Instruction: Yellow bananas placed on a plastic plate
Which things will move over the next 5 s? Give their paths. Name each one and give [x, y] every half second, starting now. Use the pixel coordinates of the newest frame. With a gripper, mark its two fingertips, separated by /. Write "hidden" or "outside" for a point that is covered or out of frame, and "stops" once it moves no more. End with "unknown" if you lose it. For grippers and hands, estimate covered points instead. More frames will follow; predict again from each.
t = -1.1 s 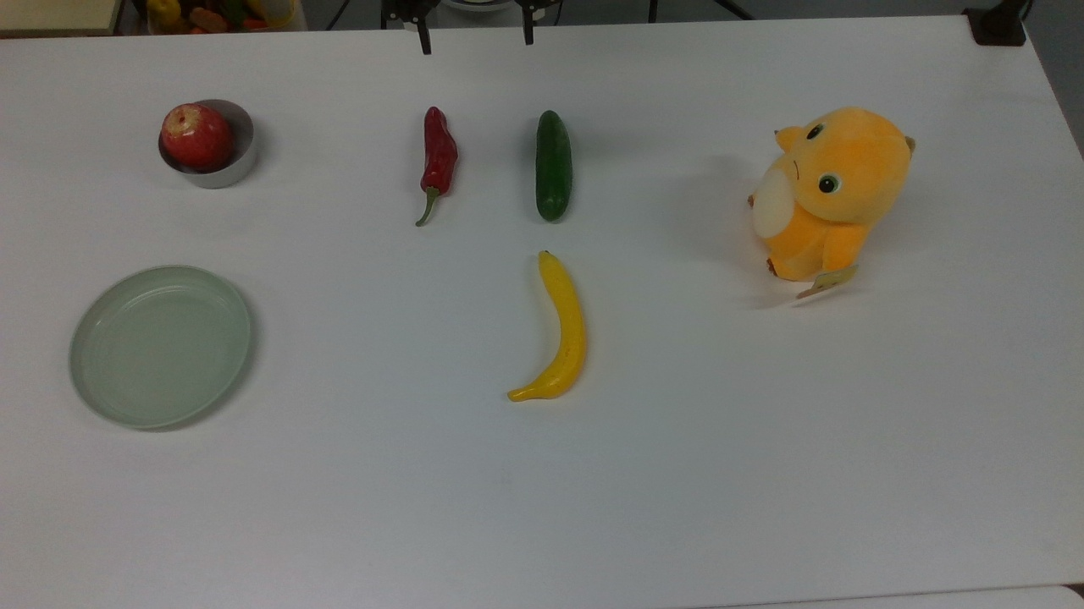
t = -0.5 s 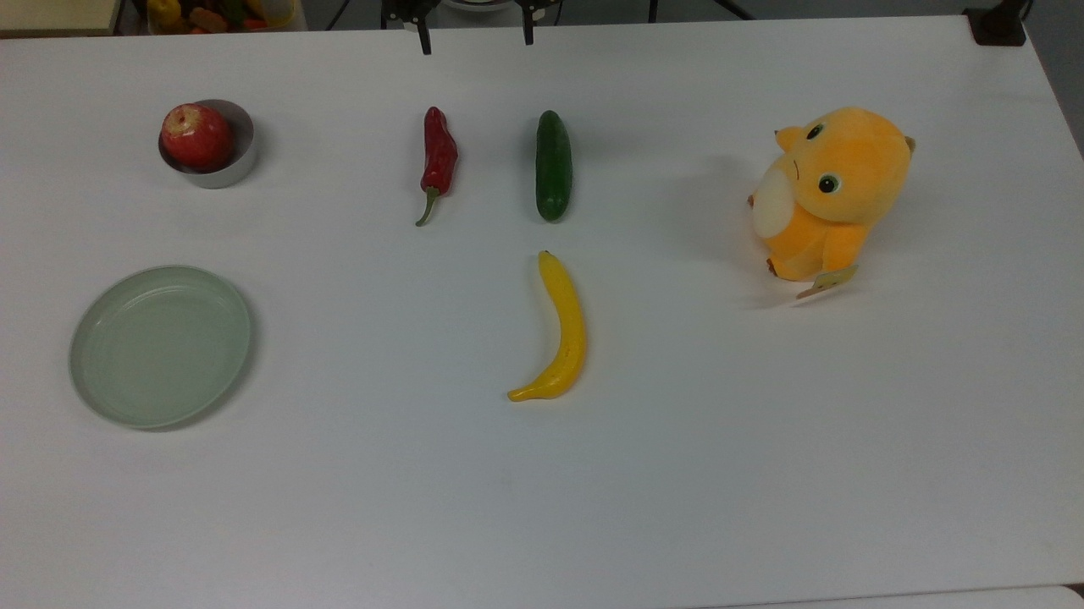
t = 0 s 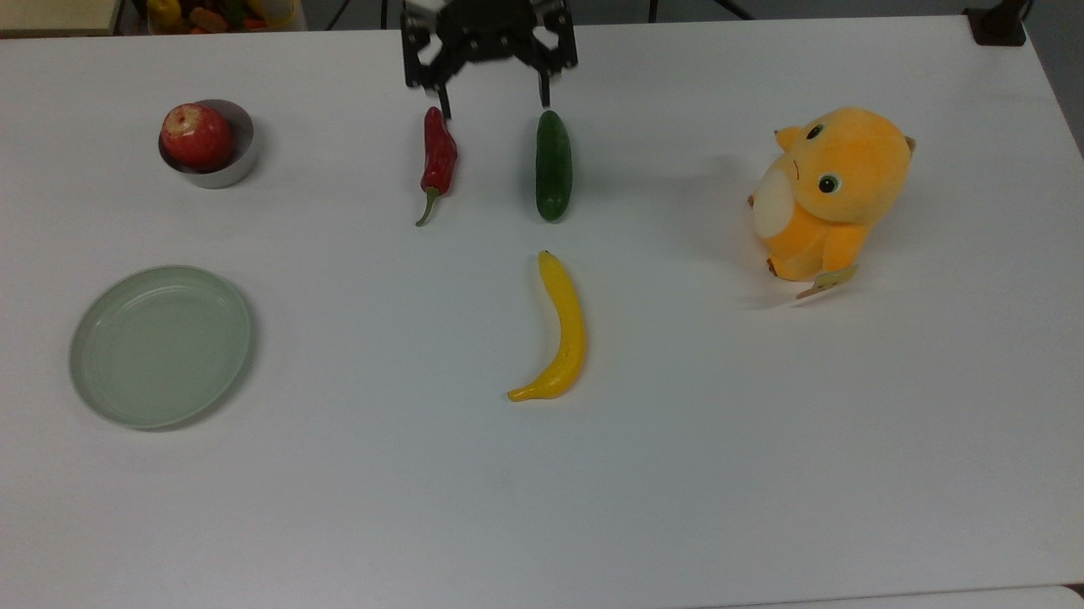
yellow banana: [566, 338] [566, 338] [566, 338] [566, 338] [565, 339] [556, 342] [556, 342] [553, 342] [421, 342] [361, 326] [289, 320]
gripper: [451, 114]/[541, 104] [488, 221]/[571, 208] [515, 284]/[591, 270] [517, 320]/[588, 305] [529, 326]/[594, 311] [549, 327]/[570, 322] [549, 327]/[570, 322] [549, 327]/[570, 322] [508, 332]/[531, 328] [366, 301]/[394, 299] [302, 293]/[330, 292]

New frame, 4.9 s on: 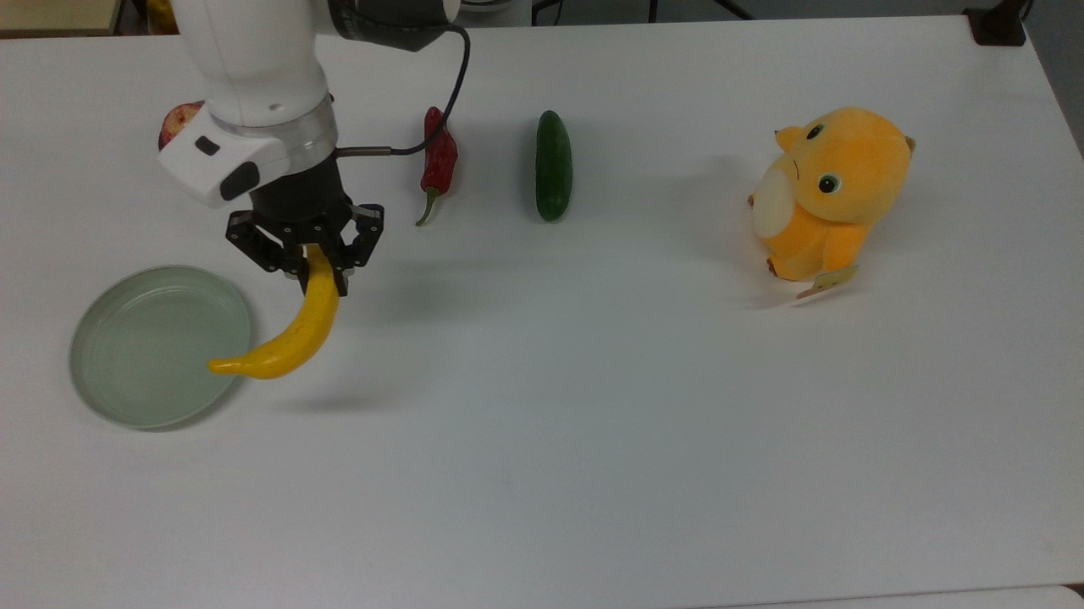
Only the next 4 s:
yellow banana: [305, 321] [179, 312] [151, 352] [167, 358] [182, 363] stops
gripper: [312, 295]/[341, 293] [186, 285]/[215, 282] [160, 328]/[187, 326] [174, 335]/[199, 332] [147, 331]/[219, 325] [99, 214]/[199, 204] outside outside [430, 32]/[525, 25]

